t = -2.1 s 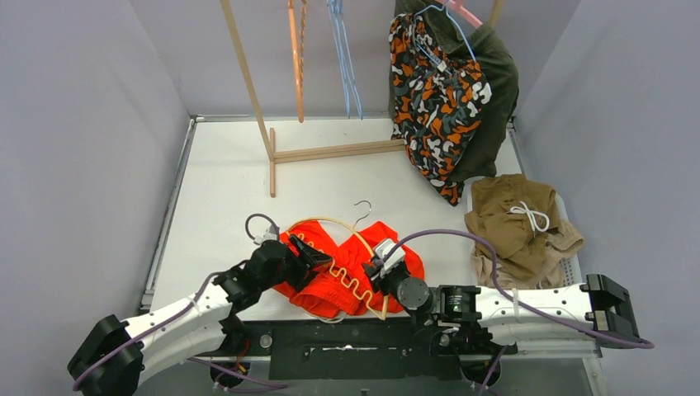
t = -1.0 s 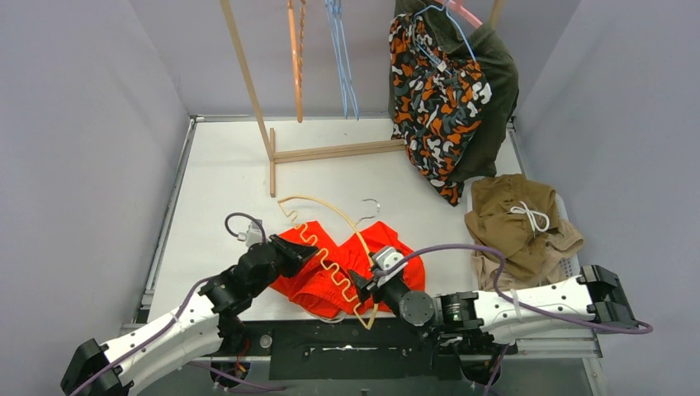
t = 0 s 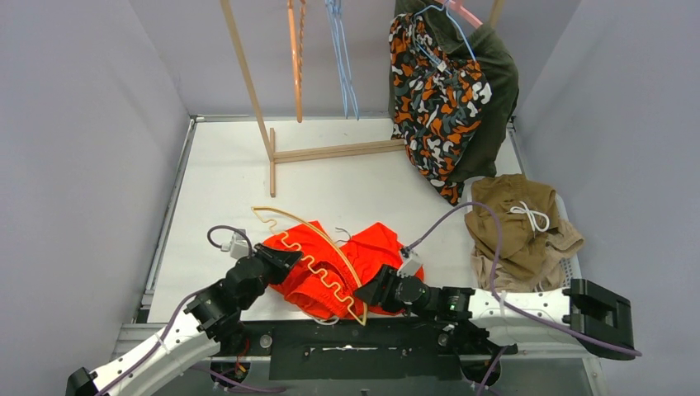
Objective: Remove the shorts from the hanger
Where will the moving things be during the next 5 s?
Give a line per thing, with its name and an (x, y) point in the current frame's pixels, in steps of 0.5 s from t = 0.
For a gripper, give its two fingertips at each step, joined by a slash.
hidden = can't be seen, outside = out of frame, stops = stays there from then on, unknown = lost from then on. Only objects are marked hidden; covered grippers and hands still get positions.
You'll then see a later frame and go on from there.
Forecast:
yellow wavy hanger: (317, 257) (311, 257) (317, 261) (333, 256) (378, 231) (422, 170) (410, 133) (396, 98) (382, 67) (373, 38) (369, 40)
robot's left gripper: (300, 252)/(300, 252) (293, 248)/(293, 248) (299, 259)/(299, 259) (302, 259)/(307, 254) (299, 250)/(311, 245) (279, 242)/(304, 239) (238, 222)/(264, 212) (244, 225)/(269, 218) stops
robot's right gripper: (356, 292)/(366, 295) (344, 297)/(348, 298) (343, 282)/(344, 283) (345, 262)/(346, 263) (377, 238)/(379, 238) (414, 174)/(416, 175) (392, 125)/(394, 126) (399, 100)/(401, 100) (386, 67)/(387, 68) (376, 42)/(378, 42) (366, 66)/(385, 73)

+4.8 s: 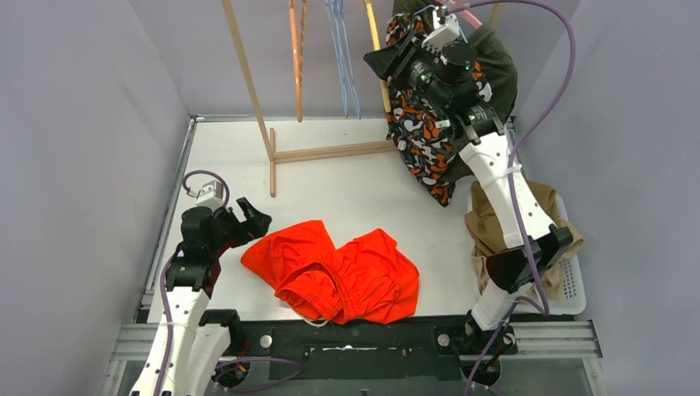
orange shorts: (334, 273) (334, 273) (334, 273) (334, 273) (335, 273) (348, 267) (361, 259) (365, 260) (361, 258) (367, 258) (417, 211)
yellow wavy hanger: (376, 38) (356, 44) stops
robot's right gripper: (367, 56)/(374, 59) (384, 108)/(407, 107) (336, 235)/(361, 223) (309, 281)/(331, 260) (312, 295)/(332, 273) (336, 272)/(338, 271) (363, 227)/(366, 226) (365, 246)/(397, 246) (354, 255)/(384, 256) (365, 249)/(369, 249) (404, 201)/(412, 202)

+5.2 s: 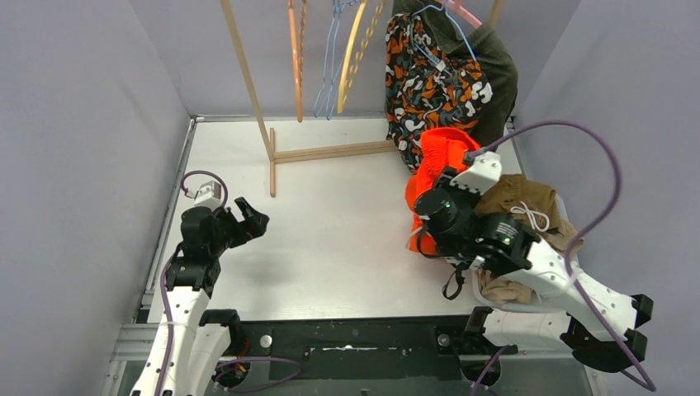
orange shorts: (442, 188) (525, 148) (539, 197) (525, 235) (524, 236) (527, 243) (532, 252) stops
robot's right gripper: (440, 181)/(449, 184) (514, 141)/(524, 145) (532, 191)/(540, 195) (533, 235)/(539, 242) (555, 227)/(569, 249) (532, 191)/(560, 217) (520, 201)/(541, 230) (500, 165)/(522, 185) (481, 157)/(505, 163) (471, 96)/(502, 99) (439, 84)/(467, 82)

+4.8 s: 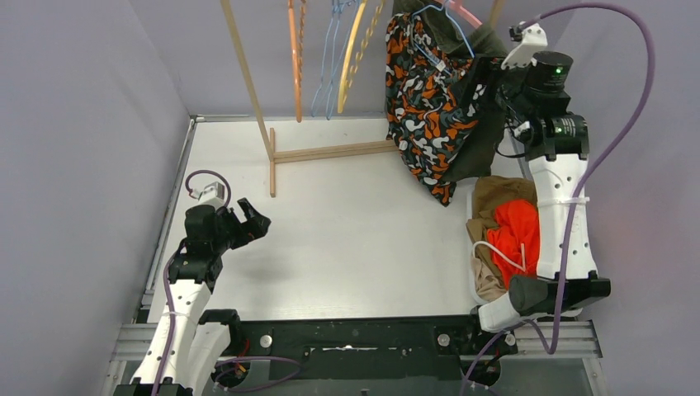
camouflage shorts: (431, 106) (425, 106) (418, 105) (416, 98) (411, 106) (388, 164) (360, 201) (343, 211) (342, 213) (344, 223) (345, 226)
blue wire hanger: (442, 39) (435, 39) (428, 37) (429, 32) (428, 55) (382, 153) (337, 211) (313, 225) (313, 227) (312, 240) (316, 239)
robot's left gripper: (243, 228)/(268, 219) (243, 228)/(268, 219) (243, 229)/(268, 220) (244, 229)/(268, 220) (244, 229)/(268, 220) (244, 229)/(268, 220) (245, 225)/(269, 217) (257, 227)/(274, 222) (266, 227)/(266, 227) (251, 228)/(251, 228) (250, 234)/(250, 234)
robot's right gripper: (453, 87)/(482, 88) (424, 88)/(459, 81) (440, 80)/(441, 80) (442, 69)/(443, 69) (448, 98)/(449, 98) (420, 191)/(421, 191) (368, 261)/(368, 261) (352, 258)/(353, 258) (356, 258)/(356, 258) (364, 281)/(365, 280) (375, 285)/(375, 284)

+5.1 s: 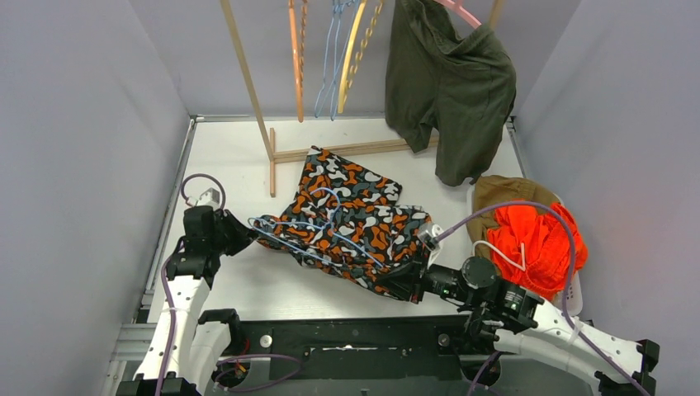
blue wire hanger: (317, 237) (311, 220) (307, 218) (290, 217) (252, 212) (245, 213) (255, 216) (264, 217) (312, 200) (362, 182) (389, 149)
robot's left gripper: (254, 232)/(254, 232) (249, 227)/(266, 220) (289, 227)/(299, 221) (326, 232)/(328, 230) (292, 212)/(292, 212) (275, 209)/(275, 209) (295, 214)/(295, 214) (299, 217)/(299, 217) (297, 223)/(312, 215) (273, 225)/(294, 216) (247, 225)/(275, 218)
robot's right gripper: (376, 278)/(376, 278) (354, 253)/(355, 253) (342, 253)/(342, 253) (335, 261)/(335, 260) (339, 269)/(343, 267) (347, 277)/(363, 271) (325, 269)/(342, 255) (325, 259)/(325, 259) (343, 261)/(343, 260) (388, 249)/(388, 249) (406, 189)/(406, 189)

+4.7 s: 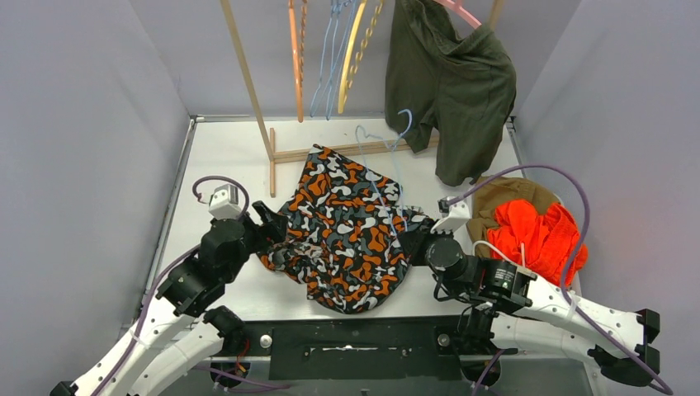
camouflage shorts: (345, 234) (345, 234) (345, 234) (345, 234) (345, 234) (345, 234) (345, 234) (345, 234) (346, 236) (321, 256) (322, 268)
blue wire hanger: (385, 174) (392, 129) (400, 83) (405, 43) (403, 28) (401, 30) (400, 40) stops
robot's left gripper: (260, 224)/(286, 217) (235, 228)/(263, 221) (235, 223)/(263, 217) (236, 224)/(265, 218) (238, 224)/(266, 218) (239, 224)/(267, 219) (237, 224)/(266, 218) (223, 223)/(252, 214) (213, 225)/(241, 213) stops
robot's right gripper: (401, 233)/(401, 233) (418, 155)/(419, 155) (409, 140)/(409, 140) (417, 116)/(418, 116) (420, 85)/(421, 85) (402, 114)/(414, 113) (403, 164)/(433, 163) (315, 253)/(342, 237) (308, 274)/(328, 262) (303, 254)/(304, 254) (383, 250)/(386, 250)

